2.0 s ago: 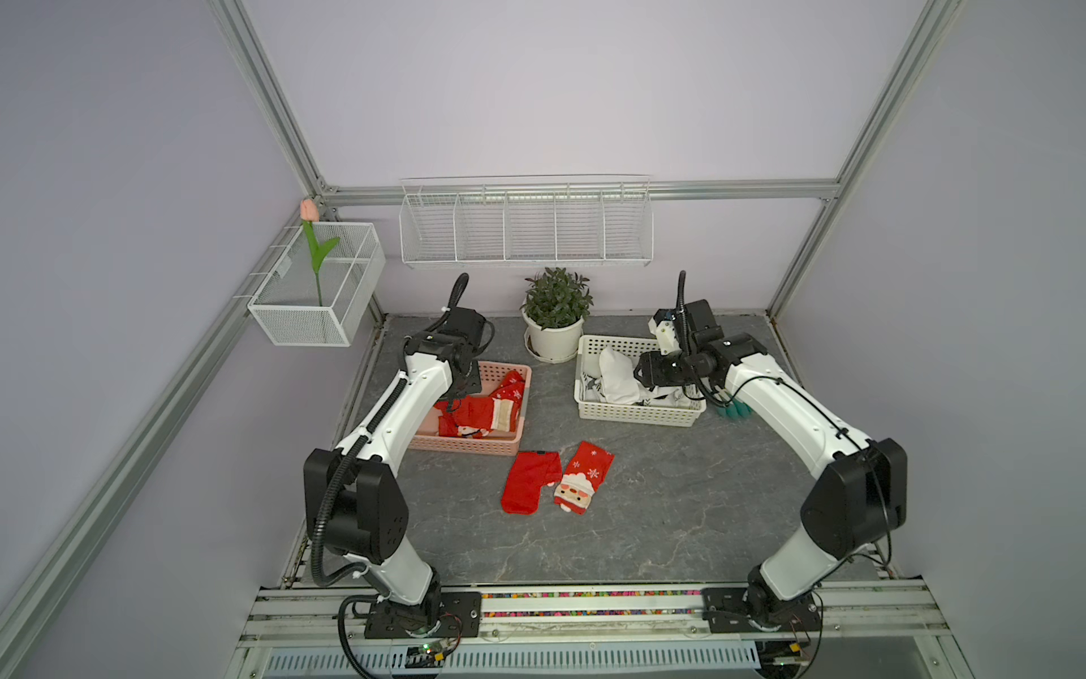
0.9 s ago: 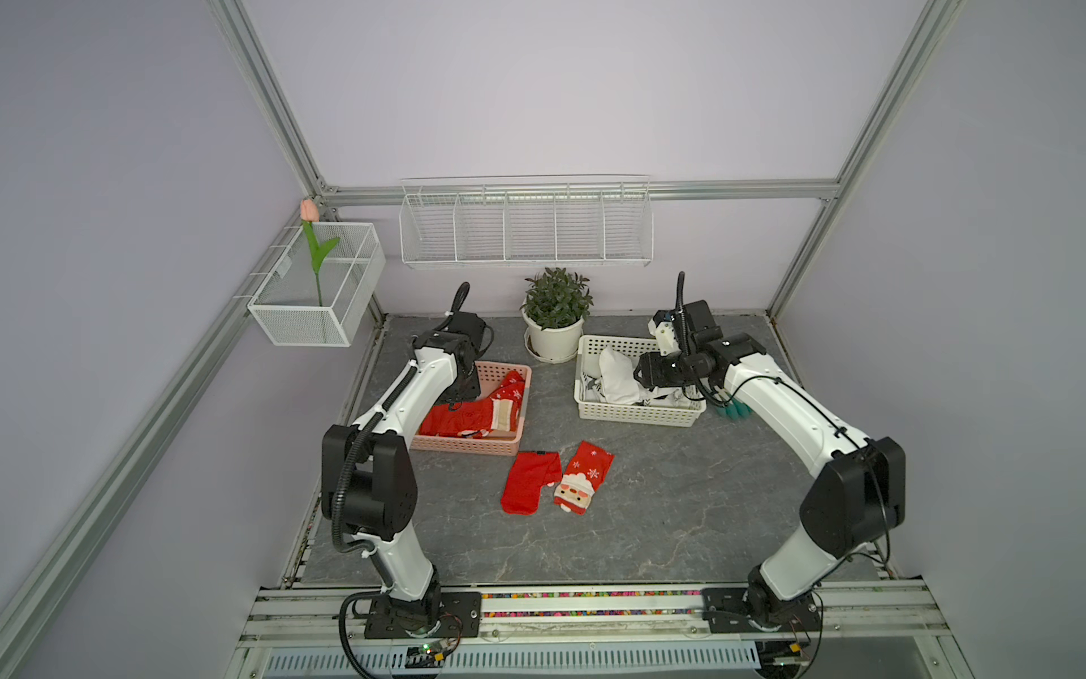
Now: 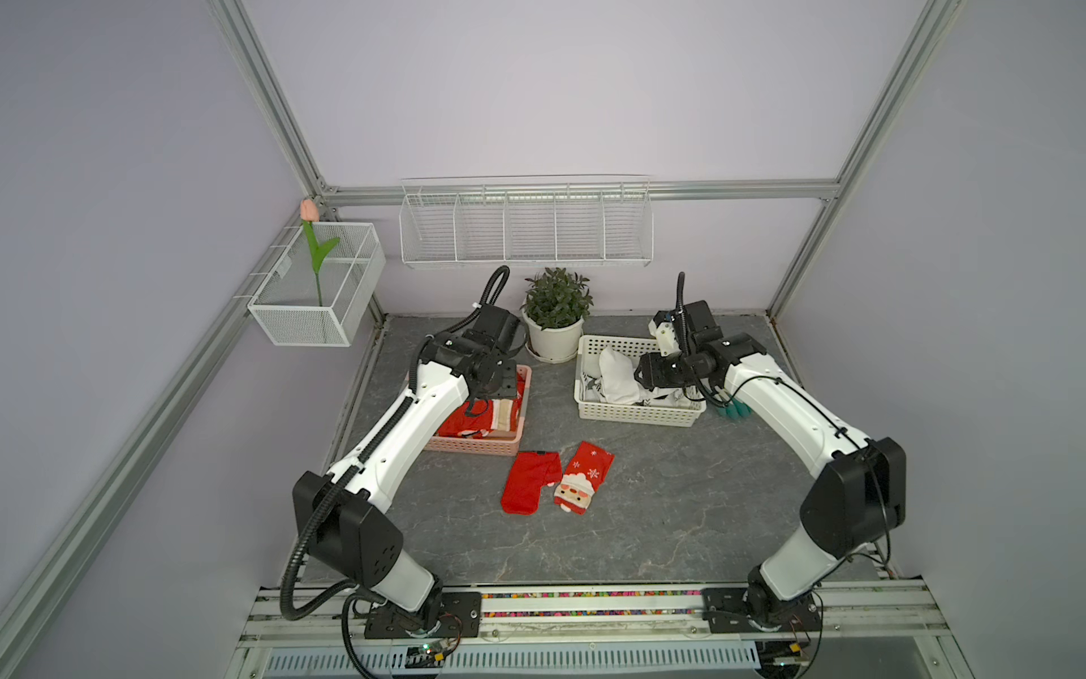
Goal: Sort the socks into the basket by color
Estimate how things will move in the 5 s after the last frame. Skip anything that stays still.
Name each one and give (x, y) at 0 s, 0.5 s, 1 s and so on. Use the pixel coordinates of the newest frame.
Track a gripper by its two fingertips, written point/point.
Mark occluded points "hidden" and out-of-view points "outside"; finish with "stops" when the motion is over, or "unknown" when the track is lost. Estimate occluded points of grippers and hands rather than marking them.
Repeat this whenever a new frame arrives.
robot's left gripper: (482, 387)/(508, 386) (523, 424)/(549, 427) (556, 454)/(578, 460) (573, 467)/(594, 475) (581, 476)/(602, 486) (581, 483)/(602, 493) (579, 493)/(599, 502) (586, 496)/(592, 499) (588, 496)/(590, 496) (587, 469)/(589, 470) (568, 441)/(570, 442)

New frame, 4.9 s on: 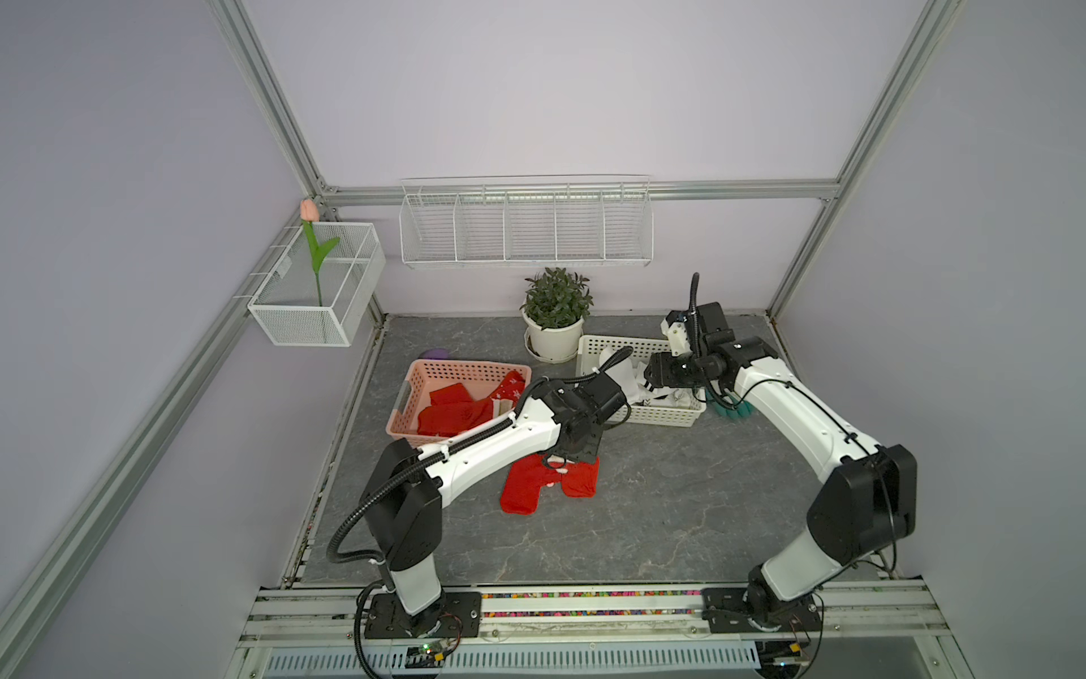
red Santa sock: (575, 470) (557, 418) (524, 396) (479, 401) (462, 408) (454, 409) stops
robot's left gripper: (572, 449)/(573, 449) (550, 404)/(552, 405) (513, 375)/(514, 375) (464, 370)/(466, 370) (451, 384)/(453, 384) (438, 392)/(439, 391) (433, 398)/(446, 394) (448, 392)/(478, 383) (458, 388)/(493, 380) (498, 425)/(535, 428) (502, 465)/(541, 471)

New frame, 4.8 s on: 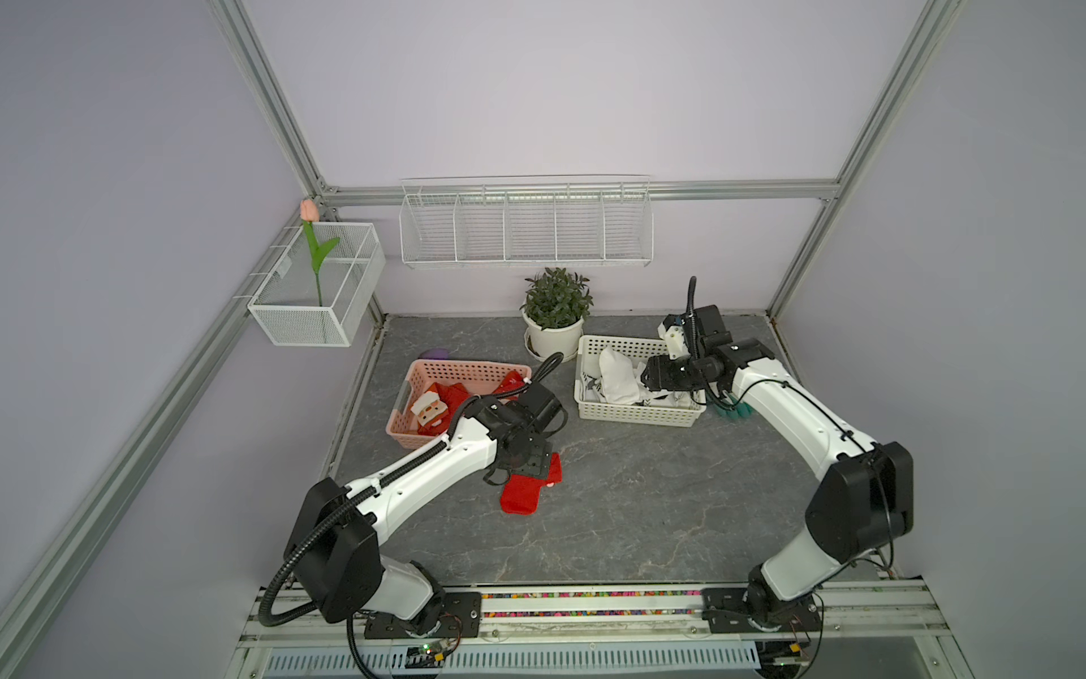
plain red sock: (529, 480) (529, 480) (529, 480) (529, 480) (531, 481) (538, 483) (552, 475) (549, 452) (543, 427) (524, 411) (502, 409)
robot's left gripper: (501, 459)/(539, 466) (506, 476)/(544, 483) (510, 490)/(541, 497) (512, 496)/(539, 502) (525, 498)/(542, 502) (534, 499)/(535, 499) (547, 460)/(548, 461) (544, 440)/(545, 440) (542, 410)/(543, 410) (516, 390)/(518, 390) (494, 386)/(495, 386)

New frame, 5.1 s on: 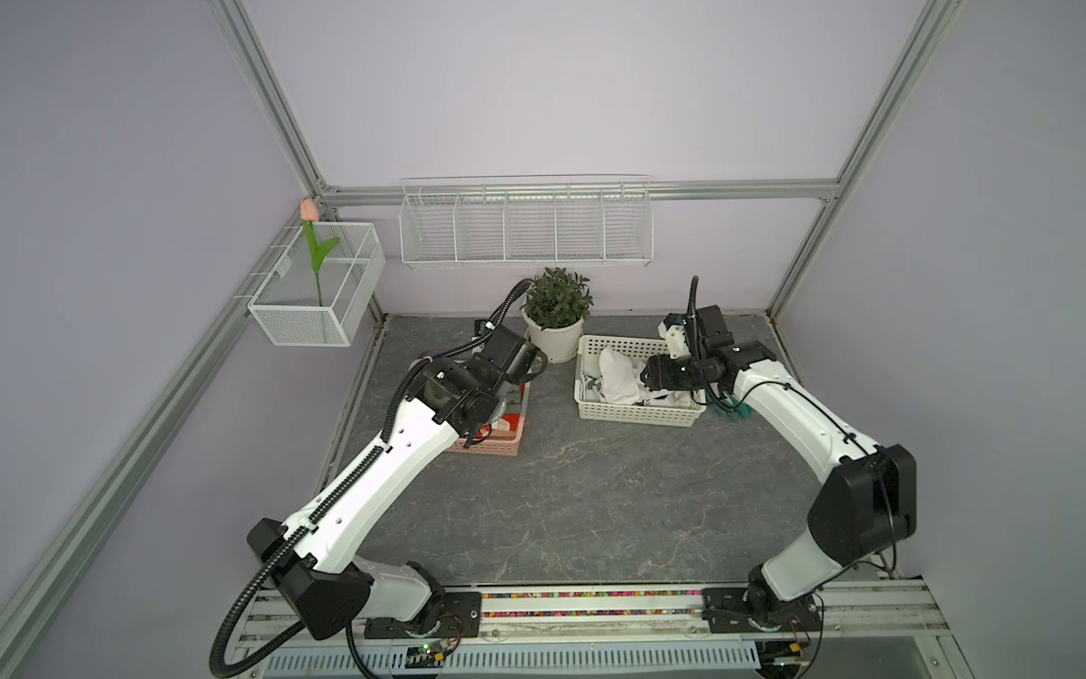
plain red sock: (499, 409) (485, 412) stops
robot's left gripper: (490, 389)/(491, 389) (475, 393)/(476, 393) (476, 396)/(477, 396) (462, 402)/(463, 401) (457, 394)/(467, 390) (449, 396)/(480, 385) (455, 386)/(490, 374) (440, 378)/(479, 372) (397, 398)/(442, 388) (400, 406)/(442, 394) (400, 410)/(441, 397)
robot's right gripper: (642, 378)/(664, 378) (642, 378)/(664, 378) (641, 378)/(664, 378) (639, 381)/(662, 381) (640, 381)/(662, 382) (640, 381)/(662, 382) (644, 381)/(667, 381) (655, 385)/(691, 382) (694, 404)/(734, 402) (707, 399)/(747, 399) (708, 412)/(747, 413)

